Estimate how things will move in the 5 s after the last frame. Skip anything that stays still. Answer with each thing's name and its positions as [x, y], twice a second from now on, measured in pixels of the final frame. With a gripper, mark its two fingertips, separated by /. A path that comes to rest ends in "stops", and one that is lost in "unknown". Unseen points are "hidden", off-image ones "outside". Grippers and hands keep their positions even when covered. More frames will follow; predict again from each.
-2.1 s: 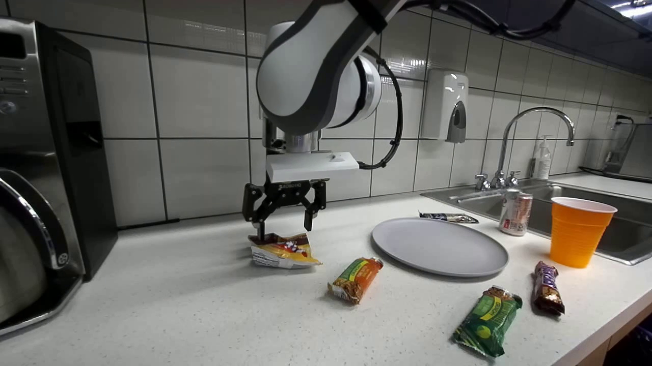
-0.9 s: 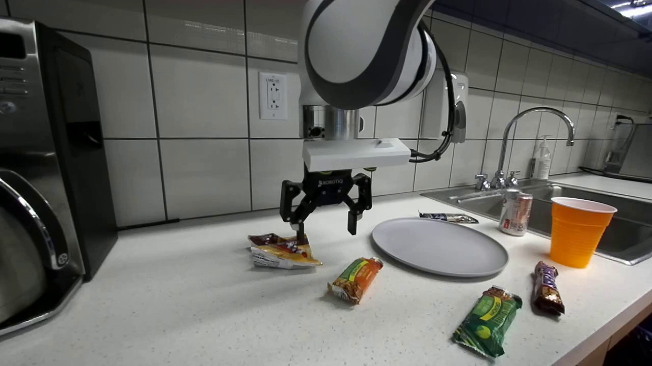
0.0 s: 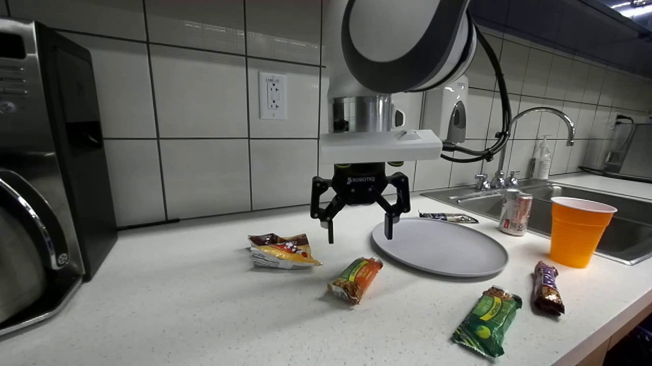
gripper: [385, 236]/[333, 242] [391, 251]/[335, 254] [395, 260]/[339, 261] [391, 268]/[335, 266] [383, 270]/[330, 268] [379, 271]/[327, 267] [380, 270]/[328, 266] [381, 270]/[329, 266] [380, 273]/[333, 269] [368, 278]/[345, 276] [366, 271]/[343, 268]

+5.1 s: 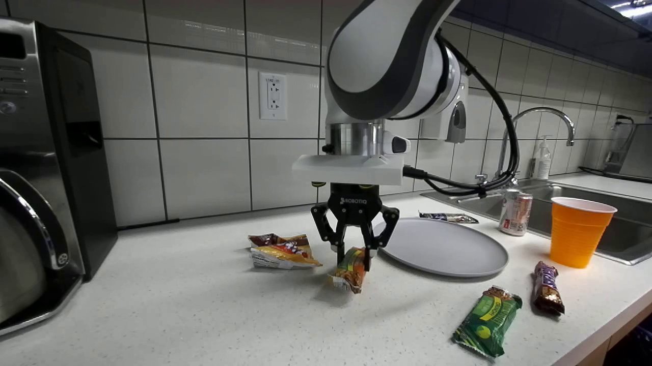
orange snack packet: [351, 269] [360, 258] [380, 248] [399, 237] [412, 232] [421, 229] [418, 232] [411, 235] [408, 237] [405, 239] [403, 240]
gripper: [366, 268]/[342, 266] [374, 257]/[350, 254] [396, 247]/[372, 244] [413, 235]/[390, 232] [427, 230]/[404, 227] [433, 230]/[411, 228] [430, 232]/[410, 231] [420, 236]/[401, 235] [425, 233]/[389, 229] [430, 226]/[389, 222] [439, 225]/[396, 221]

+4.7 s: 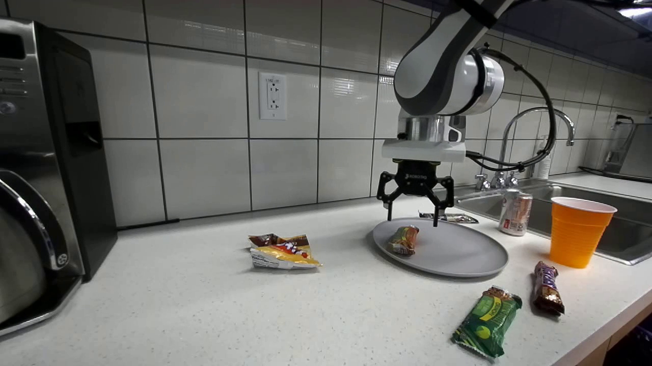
gripper: [433, 225]/[391, 221] [443, 226]/[399, 222] [452, 231]/[404, 227] [461, 240]/[408, 237] [457, 244]/[401, 239] [453, 252]/[394, 244] [470, 262]/[406, 252] [503, 282]/[430, 269] [540, 306]/[456, 290] [553, 317]/[466, 297] [546, 315]/[463, 293]

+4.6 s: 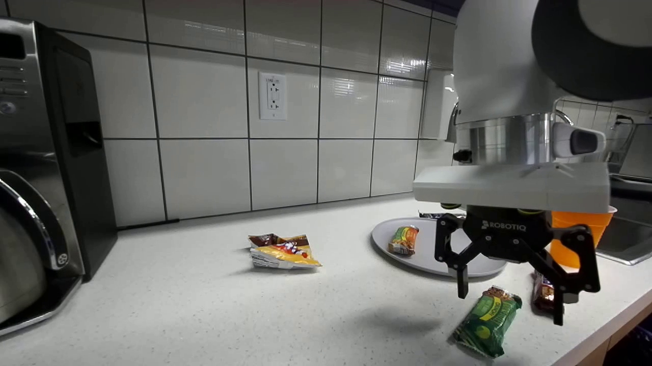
green snack packet: [488, 321] [488, 321] [488, 321] [487, 320] [486, 318] [484, 315] [480, 294] [475, 272] [471, 249] [473, 241] [470, 236]
gripper: [552, 317]/[465, 296] [545, 316]/[462, 294] [540, 326]/[459, 302] [535, 333]/[458, 309] [509, 334]/[474, 322] [503, 328]/[469, 316] [493, 303]/[458, 293] [486, 277]/[453, 268] [486, 256]/[455, 250] [487, 243]/[458, 239] [482, 241]/[456, 238]

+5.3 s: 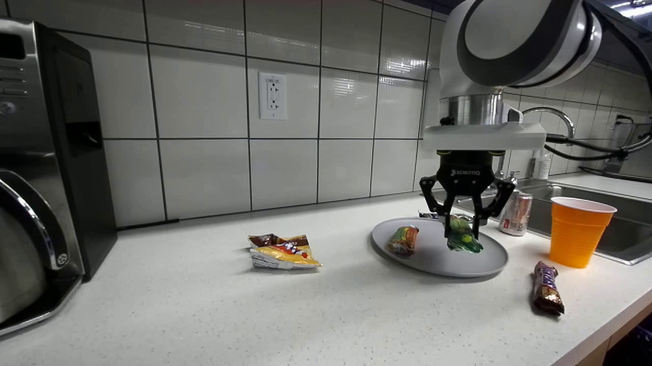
green snack packet: [463, 234] [451, 236] [445, 239] [440, 243] [437, 246] stops
gripper: [473, 238]/[448, 236] [460, 240]/[438, 238] [454, 243]/[433, 242] [451, 247]/[430, 245] [448, 250]/[427, 249] [449, 251]/[419, 249] [454, 239]/[407, 235] [462, 231]/[414, 226] [484, 229]/[433, 223] [515, 240]/[457, 233] [546, 256]/[483, 247]

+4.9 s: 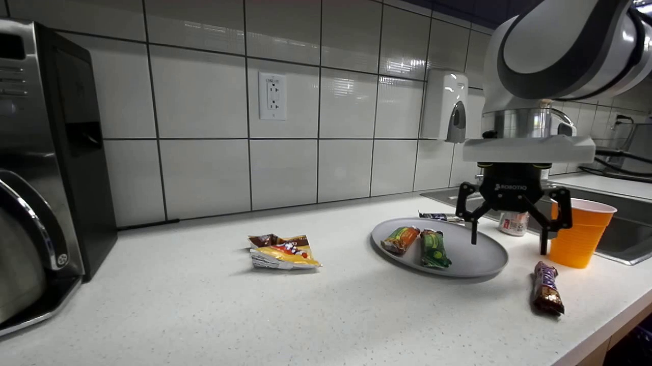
brown chocolate bar: [547, 288] [547, 288] [547, 288] [547, 288] [547, 288] [549, 288] [558, 290] [554, 273] [547, 254] [533, 241] [516, 233]
gripper: [538, 251]/[476, 243] [564, 268]/[497, 258] [578, 283]/[508, 270] [589, 292]/[517, 277] [596, 293]/[523, 277] [586, 298]/[537, 286] [568, 296]/[554, 293] [559, 275]/[546, 272] [555, 259]/[541, 256] [538, 245]/[526, 243] [520, 246]/[509, 244]

